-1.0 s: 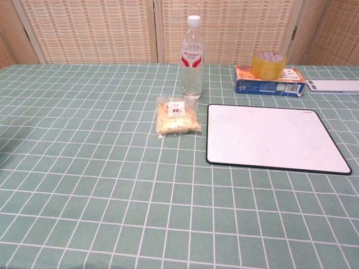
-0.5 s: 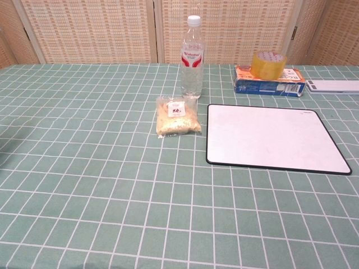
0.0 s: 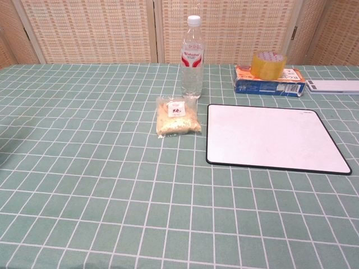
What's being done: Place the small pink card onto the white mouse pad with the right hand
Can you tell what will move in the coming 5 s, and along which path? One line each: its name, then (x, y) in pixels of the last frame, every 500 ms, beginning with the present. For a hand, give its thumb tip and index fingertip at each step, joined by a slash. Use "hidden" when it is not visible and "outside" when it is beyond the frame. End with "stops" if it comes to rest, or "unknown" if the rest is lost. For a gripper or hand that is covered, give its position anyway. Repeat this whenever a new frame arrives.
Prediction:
small pink patterned card: hidden hidden hidden hidden hidden hidden hidden (322, 106) (279, 122) (276, 128) (275, 130)
right robot hand: outside outside outside outside outside outside outside (338, 118)/(326, 97) (293, 131)/(284, 114) (297, 132)/(279, 98) outside

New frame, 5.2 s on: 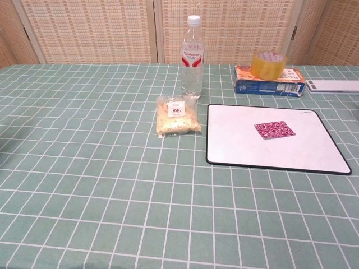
small white round magnet: hidden hidden hidden hidden hidden hidden hidden (336, 124) (292, 121) (281, 126) (280, 128)
right robot hand: outside outside outside outside outside outside outside (337, 130)/(333, 120) (293, 126)/(287, 117) (284, 133)/(275, 120) (296, 130)/(281, 106)

